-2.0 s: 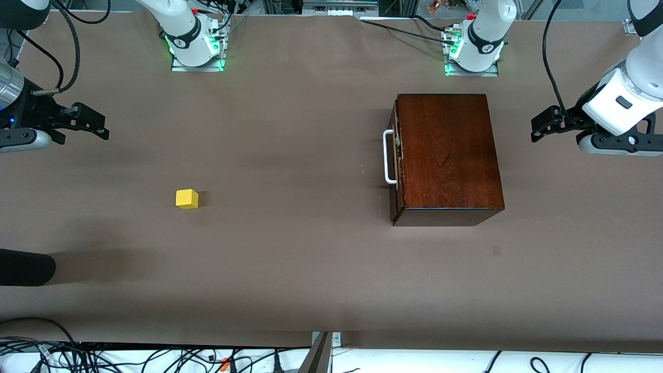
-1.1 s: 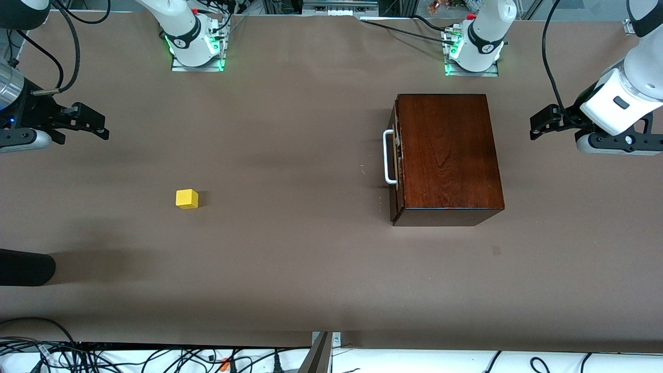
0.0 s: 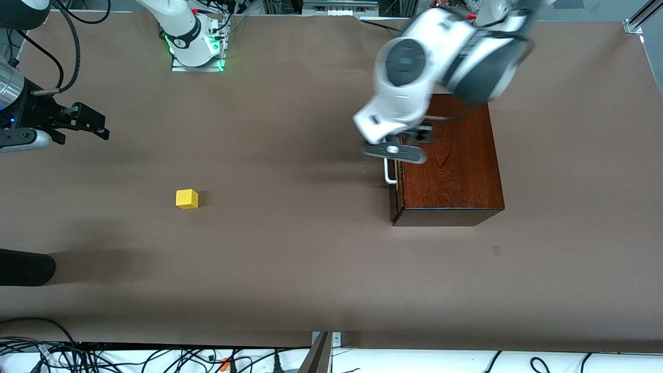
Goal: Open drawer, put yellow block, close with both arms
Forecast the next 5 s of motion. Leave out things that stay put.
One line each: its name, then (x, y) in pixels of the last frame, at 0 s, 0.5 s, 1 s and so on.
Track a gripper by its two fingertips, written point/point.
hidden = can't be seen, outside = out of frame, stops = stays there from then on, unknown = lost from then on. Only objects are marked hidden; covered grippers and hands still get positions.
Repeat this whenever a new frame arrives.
wooden drawer with white handle: (438, 157) (438, 157) (438, 157) (438, 157) (438, 157) (435, 157) (429, 157) (422, 157) (416, 157) (411, 157) (405, 157)
robot's left gripper: (379, 135)/(413, 141) (351, 150)/(381, 153) (354, 160)/(383, 160) (361, 169)/(389, 165) (362, 170)/(389, 165) (356, 167)/(384, 163) (346, 166)/(374, 162) (339, 166)/(367, 162) (332, 165)/(361, 162) (327, 164)/(356, 162) (327, 164)/(355, 162)

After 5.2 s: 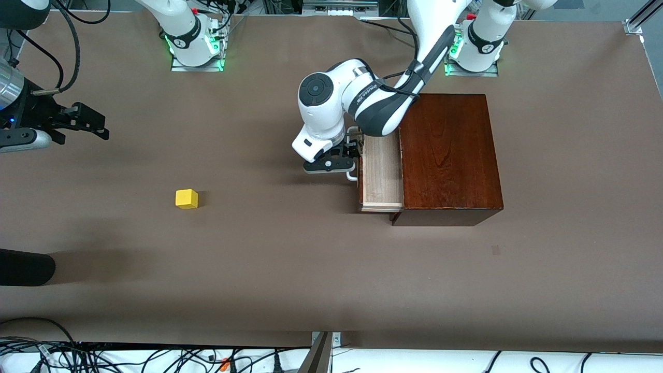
yellow block: (186, 199) (186, 199) (186, 199) (186, 199) (186, 199) (186, 199) (187, 199) (188, 202) (190, 204) (248, 175) (341, 140)
robot's left gripper: (319, 162)/(349, 160) (317, 161)/(346, 160) (317, 161)/(346, 160) (318, 154)/(346, 153) (321, 145)/(352, 146) (406, 156)/(446, 163) (491, 148)/(532, 158) (505, 133)/(547, 139) (526, 134)/(568, 138) (535, 133)/(578, 136) (534, 135)/(577, 137)
robot's right gripper: (66, 140)/(106, 136) (66, 140)/(106, 136) (66, 140)/(106, 136) (72, 149)/(111, 145) (116, 183)/(150, 179) (159, 198)/(187, 195) (173, 200)/(200, 196) (177, 200)/(192, 197) (180, 205)/(196, 200) (232, 179)/(248, 167) (337, 144)/(347, 128)

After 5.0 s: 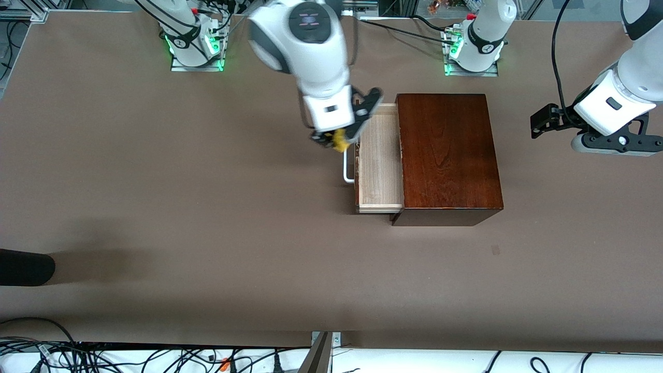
yellow block: (339, 141) (375, 131) (374, 134) (371, 140) stops
robot's right gripper: (333, 145)/(344, 129) (374, 136)/(378, 121) (375, 139)/(376, 124) (371, 146)/(371, 132) (371, 148)/(371, 134) (370, 149)/(370, 135) (369, 153)/(369, 130) (345, 156)/(354, 128) (204, 169)/(237, 138) (95, 144)/(136, 122) (80, 138)/(120, 130)

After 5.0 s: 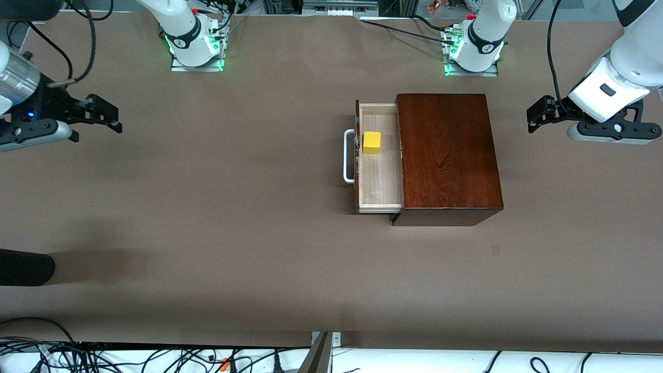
robot's left gripper: (531, 129)/(573, 132) (531, 129)/(573, 132) (531, 129)/(573, 132) (531, 129)/(573, 132) (530, 129)/(572, 132) (468, 131)/(506, 142) (376, 130)/(403, 154) (325, 145)/(333, 172) (324, 171)/(323, 180) (340, 164)/(340, 164) (347, 167)/(347, 167)
robot's right gripper: (79, 138)/(119, 130) (83, 142)/(123, 137) (79, 144)/(120, 139) (79, 149)/(120, 144) stops

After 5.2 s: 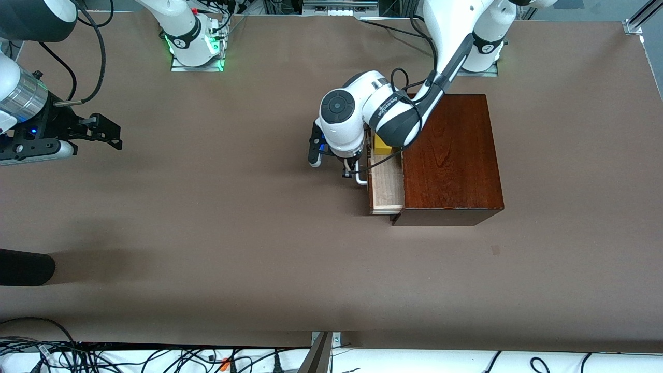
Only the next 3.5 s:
wooden drawer with white handle: (411, 157) (432, 157) (437, 157) stops
robot's left gripper: (353, 166)/(353, 166) (375, 165)/(375, 165) (382, 168)/(382, 168) (387, 150)/(389, 166) (465, 152)/(491, 184) (502, 154)/(545, 173) (549, 133)/(595, 139) (544, 132)/(589, 138)

